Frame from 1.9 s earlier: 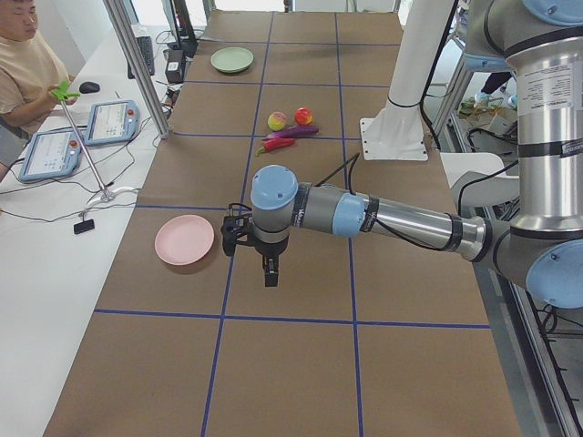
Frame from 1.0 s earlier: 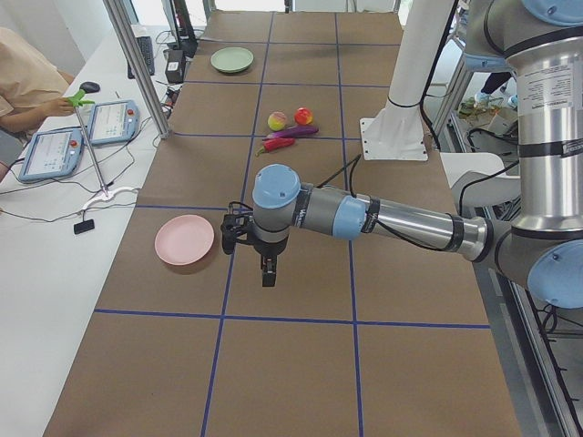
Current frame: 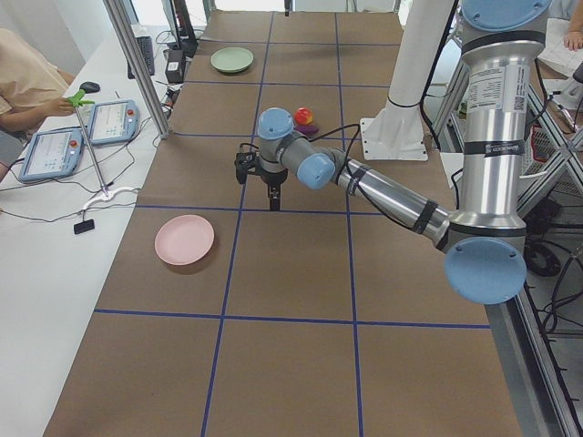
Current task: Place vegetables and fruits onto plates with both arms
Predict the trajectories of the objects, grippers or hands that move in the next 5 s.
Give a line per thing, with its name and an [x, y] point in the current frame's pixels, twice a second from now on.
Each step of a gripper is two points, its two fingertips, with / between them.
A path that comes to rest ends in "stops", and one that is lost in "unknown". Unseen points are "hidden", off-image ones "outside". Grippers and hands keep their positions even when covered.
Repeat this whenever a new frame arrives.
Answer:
purple eggplant: [293, 132] [293, 132] [293, 132] [293, 132] [293, 132] [293, 132] [293, 132] [293, 132] [289, 129] [279, 121] [264, 126]
robot's left gripper: [273, 208]/[272, 184] [274, 167]/[270, 149] [280, 139]/[276, 125] [289, 136]/[287, 123] [289, 136]/[288, 124] [294, 136]/[293, 124] [295, 136]/[294, 125] [294, 137]/[292, 128] [294, 138]/[292, 130] [290, 129]/[289, 123] [272, 125]/[270, 119]

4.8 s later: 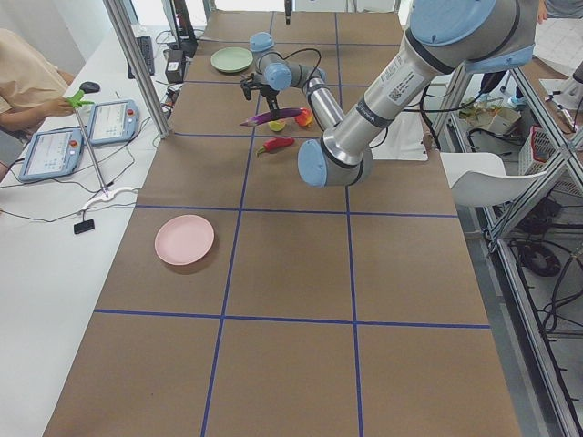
purple eggplant: [272, 116] [247, 149] [221, 182] [197, 212] [180, 229] [177, 232] [177, 236] [177, 241] stops
yellow-pink peach: [277, 121] [277, 121] [277, 121] [277, 121] [277, 121] [277, 121] [277, 121] [277, 121] [277, 121] [277, 121] [264, 105]
robot's left gripper: [277, 121]/[275, 116] [262, 146]/[260, 140] [236, 177]/[235, 170] [200, 217]/[198, 209] [184, 233]/[181, 226] [181, 237]/[178, 229] [182, 239]/[177, 223] [182, 239]/[176, 221] [182, 237]/[176, 219] stops
robot's right gripper: [288, 25]/[288, 20] [286, 39]/[284, 34] [280, 60]/[279, 56] [280, 86]/[282, 82] [280, 102]/[284, 96] [271, 112]/[276, 106] [270, 117]/[274, 110] [272, 120]/[276, 112] stops

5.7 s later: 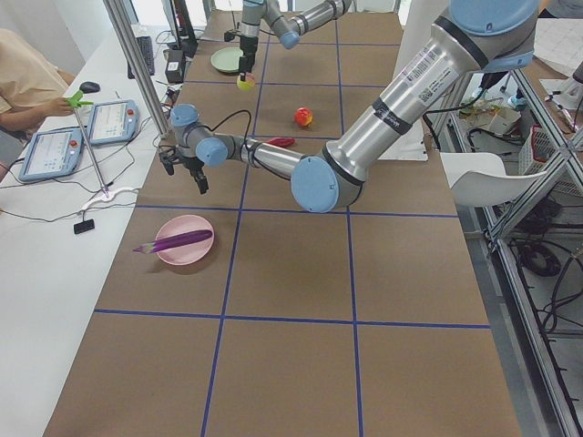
red chili pepper: [277, 144] [277, 144] [277, 144] [277, 144] [276, 144] [259, 155] [226, 176] [192, 198] [178, 215] [175, 225] [177, 227]
yellow-pink peach: [246, 81] [240, 68] [234, 55] [234, 50] [238, 52] stops
robot's left gripper: [204, 191]/[196, 175] [244, 154]/[234, 140] [268, 143]/[258, 131] [278, 146]/[268, 135] [279, 149]/[272, 141] [273, 146]/[269, 141] [239, 151]/[236, 146] [194, 195]/[192, 190] [175, 230]/[174, 223] [175, 229]/[174, 222] [178, 229]/[175, 211]
robot's right gripper: [242, 81]/[247, 77] [230, 63]/[234, 58] [228, 52]/[231, 45] [233, 52]/[235, 44] [236, 52]/[239, 43] [235, 47]/[238, 38] [242, 52]/[246, 46] [260, 73]/[265, 67] [279, 89]/[286, 82] [290, 97]/[296, 89] [297, 105]/[302, 96]

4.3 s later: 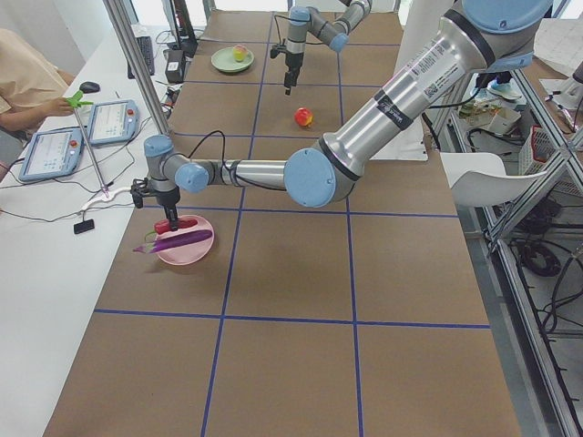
red apple: [303, 117] [303, 117] [303, 117] [302, 116] [298, 112] [293, 108] [287, 103] [271, 87] [256, 72] [240, 56] [239, 58]
robot's left gripper: [175, 231]/[173, 224] [177, 229]/[175, 214] [179, 227]/[176, 210] [183, 225]/[180, 208] [187, 222]/[183, 206] [186, 212]/[182, 195] [201, 196]/[198, 178] [228, 201]/[228, 180] [225, 202]/[228, 179] [228, 201]/[233, 178] [231, 201]/[236, 178]
robot's right gripper: [288, 95]/[293, 87] [295, 102]/[299, 93] [302, 110]/[307, 101] [305, 115]/[309, 106] [301, 121]/[306, 112] [300, 122]/[304, 115] [283, 105]/[288, 98] [258, 79]/[262, 71] [245, 66]/[248, 58] [239, 63]/[243, 55] [235, 57]/[239, 47]

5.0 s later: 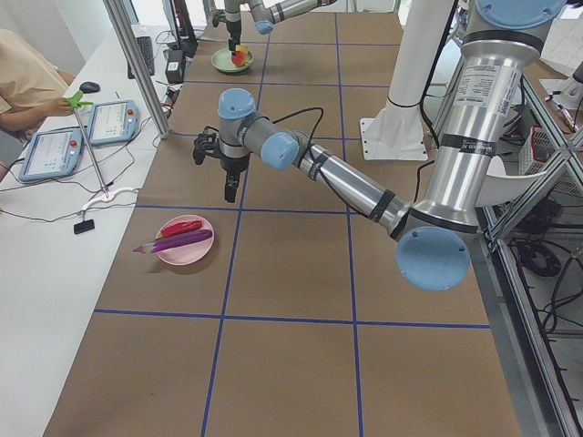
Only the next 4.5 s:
robot's left gripper: [231, 202]/[236, 178] [233, 218]/[240, 194] [243, 236]/[251, 210] [244, 248]/[251, 221] [244, 257]/[250, 229] [242, 255]/[248, 226] [243, 266]/[247, 237] [241, 278]/[245, 247] [237, 278]/[243, 248] [234, 286]/[241, 255]
robot's right gripper: [235, 56]/[239, 46] [240, 35]/[244, 28] [261, 23]/[264, 18] [276, 16]/[279, 12] [287, 15]/[289, 10] [292, 13]/[290, 7] [290, 9]/[288, 2] [289, 9]/[288, 2] [288, 8]/[287, 1] [285, 7]/[284, 0]

